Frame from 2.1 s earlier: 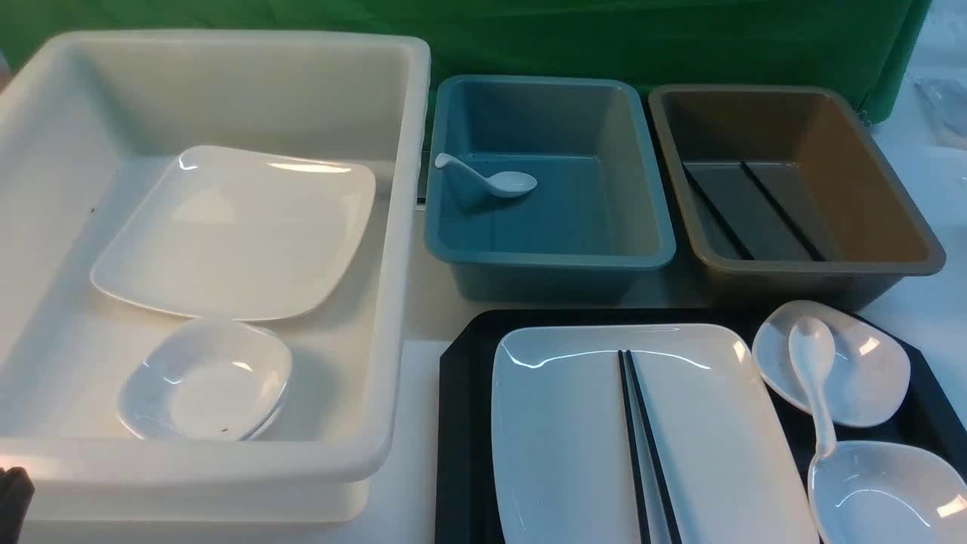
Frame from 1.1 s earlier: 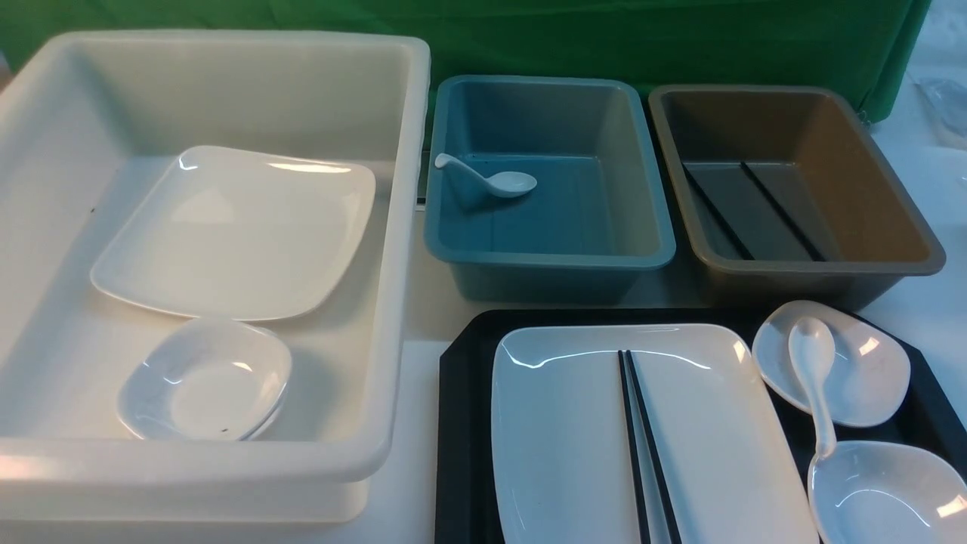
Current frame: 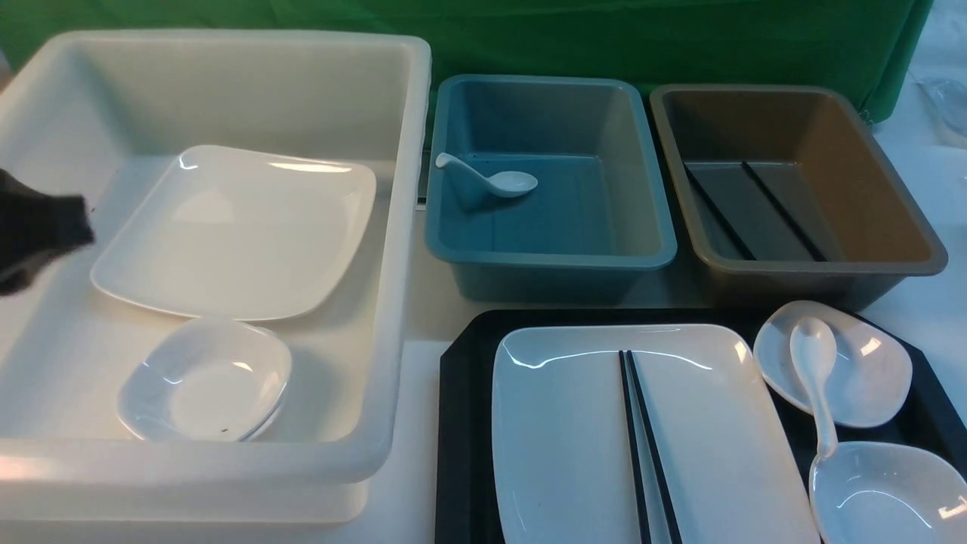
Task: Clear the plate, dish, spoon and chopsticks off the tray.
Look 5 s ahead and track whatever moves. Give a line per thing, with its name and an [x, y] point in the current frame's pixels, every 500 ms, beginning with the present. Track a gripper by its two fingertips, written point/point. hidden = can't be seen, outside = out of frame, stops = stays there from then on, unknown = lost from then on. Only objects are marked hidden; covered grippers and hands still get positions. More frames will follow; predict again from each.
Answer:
large white spoon: [816, 378] [816, 378] [816, 378] [822, 383] [803, 320] [722, 212] [624, 208] [526, 204] [544, 214] [537, 209] [545, 211]
pair of black chopsticks: [645, 456] [645, 456] [645, 456] [645, 456] [645, 456] [645, 456] [645, 456] [645, 456] [645, 456] [646, 457] [675, 411]
robot's left gripper: [82, 233]/[88, 233] [164, 295]/[169, 296] [167, 312]/[172, 313] [162, 298]/[167, 299] [161, 297]/[166, 298] [168, 278]/[173, 278] [158, 332]/[163, 332] stops
robot's right gripper: outside [906, 373]/[916, 372] [863, 364]/[891, 371] [801, 395]/[849, 407] [830, 382]/[852, 386] [650, 131]/[669, 133] [572, 154]/[597, 161] [633, 142]/[649, 142] [685, 331]/[731, 324] [612, 508]/[680, 485] [645, 512]/[662, 506]

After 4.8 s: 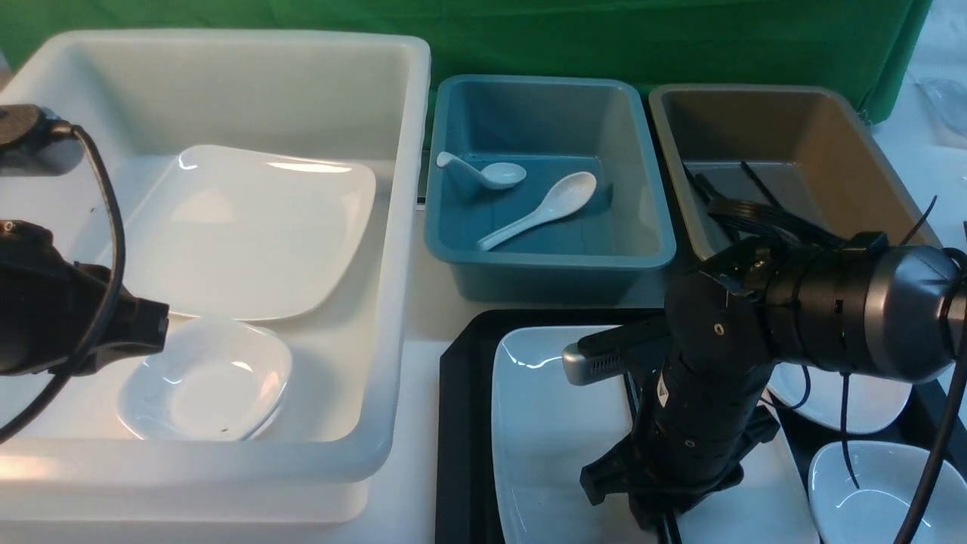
pair of black chopsticks: [648, 458] [716, 341] [801, 108] [752, 145] [728, 213] [740, 212] stops
small white dish: [893, 505] [893, 505] [893, 505] [893, 505] [893, 505] [893, 505] [897, 506] [908, 508] [912, 497] [852, 308] [583, 117]
robot's left gripper: [155, 330]/[161, 331] [156, 330]/[161, 331] [158, 320]/[163, 321] [156, 329]/[161, 330] [155, 329]/[160, 330] [155, 330]/[160, 331] [155, 312]/[161, 313] [155, 311]/[160, 311] [156, 310]/[161, 311] [148, 296]/[153, 296] outside/[5, 302]
robot's right gripper: [631, 515]/[674, 499] [660, 466]/[678, 460] [797, 74]/[814, 75] [741, 170]/[755, 171] [757, 198]/[796, 199] [900, 314]/[917, 313] outside outside outside [868, 298]/[877, 294] [616, 70]/[623, 68]

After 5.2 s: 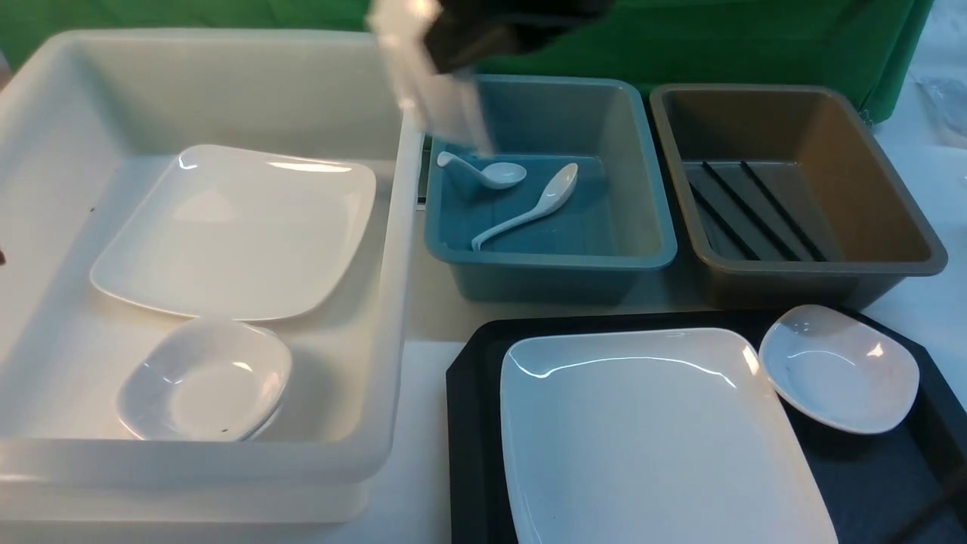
small white dish: [429, 70] [336, 199] [243, 328] [204, 379] stops
small white dish: [839, 369] hidden hidden hidden [839, 369] [839, 369] [849, 374] [835, 271] [689, 118] [304, 216] [191, 348]
robot's left gripper: outside outside outside outside [150, 311]/[155, 311] [223, 299]/[227, 301] [222, 299]/[226, 300] [220, 300]/[225, 301] [83, 286]/[89, 286] outside outside
robot's right gripper: [421, 49]/[429, 46] [195, 304]/[202, 297] [186, 325]/[203, 307] [281, 269]/[298, 250] outside [857, 432]/[902, 398] [808, 451]/[842, 413] [836, 387]/[841, 382] [688, 108]/[696, 103] [204, 238]/[210, 231] [167, 379]/[174, 368]

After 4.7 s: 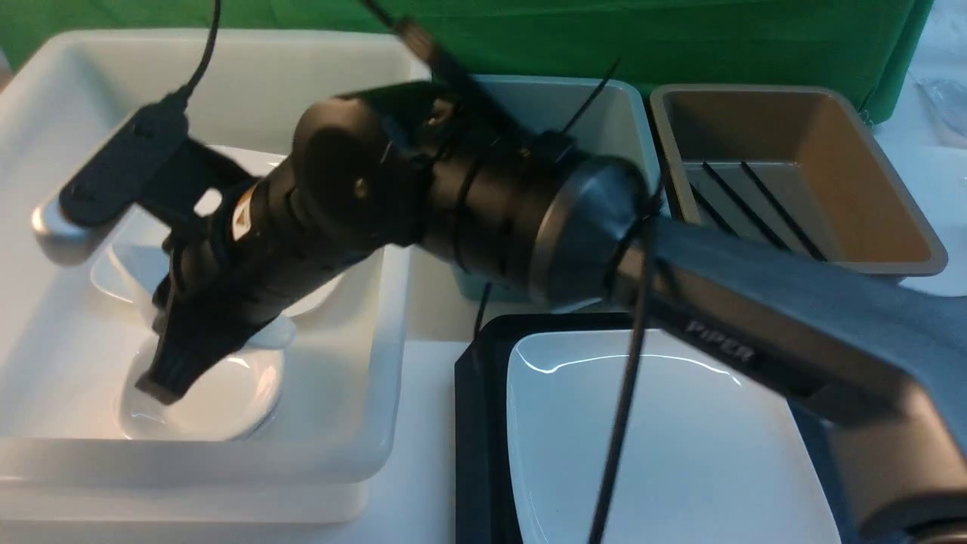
small white dish: [201, 295] [184, 384] [196, 378] stops
white square plate: [665, 453] [665, 453] [665, 453] [665, 453] [665, 453] [664, 453] [668, 439] [666, 379] [613, 175] [428, 41] [195, 45]
robot's left gripper: outside outside [63, 258]/[69, 257] [324, 235]/[329, 236] [374, 282]/[378, 284] [361, 277]/[365, 279] [356, 283]/[361, 286] [292, 256]/[297, 258] [109, 233]/[116, 234] outside outside
robot's right gripper: [170, 316]/[176, 309] [162, 397]/[186, 362] [313, 209]/[329, 187] outside [851, 540]/outside [781, 532]/outside [791, 533]/[807, 542] [863, 437]/[868, 439] [934, 200]/[940, 202] outside [343, 36]/[349, 40]

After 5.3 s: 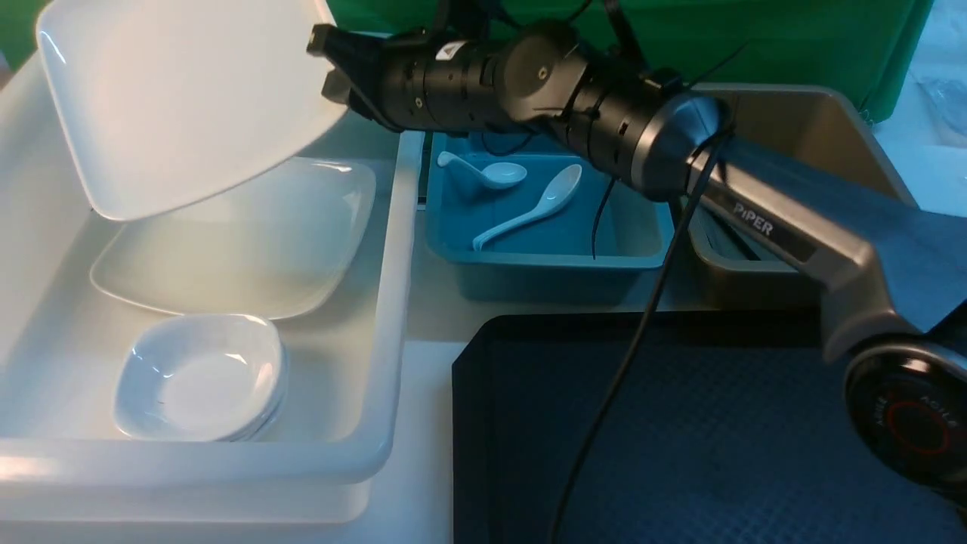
white square plate: [192, 79] [228, 143] [235, 186] [219, 224] [218, 231] stops
robot's left gripper: outside outside outside outside outside [37, 179]/[43, 179] [183, 221]/[189, 223] [77, 322]/[83, 325] [29, 342]/[36, 345] outside outside
robot's right gripper: [341, 78]/[346, 82] [365, 140]/[370, 141] [366, 128]/[378, 130] [354, 137]/[390, 140] [552, 10]/[555, 9] outside outside outside outside outside outside

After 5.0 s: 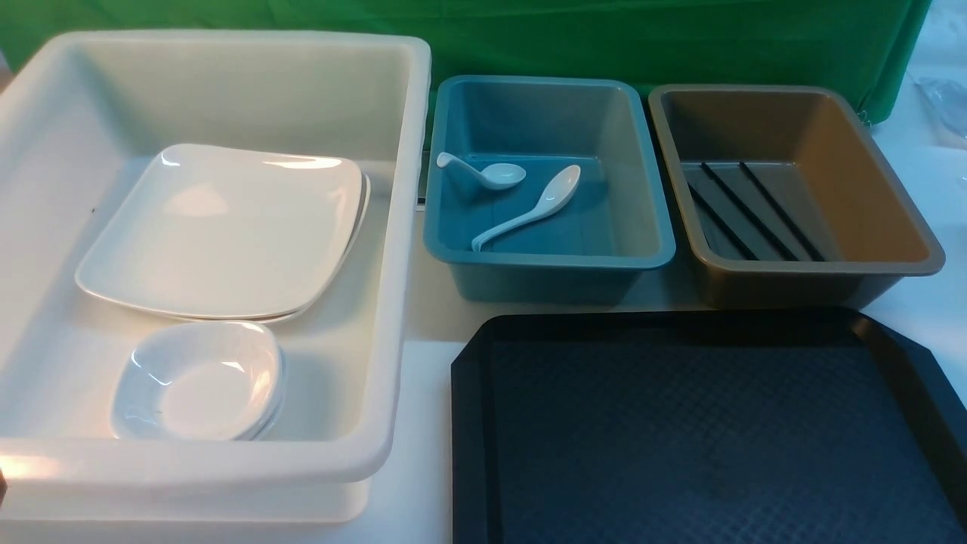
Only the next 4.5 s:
robot's left gripper: outside [5, 483]/[12, 484] stops

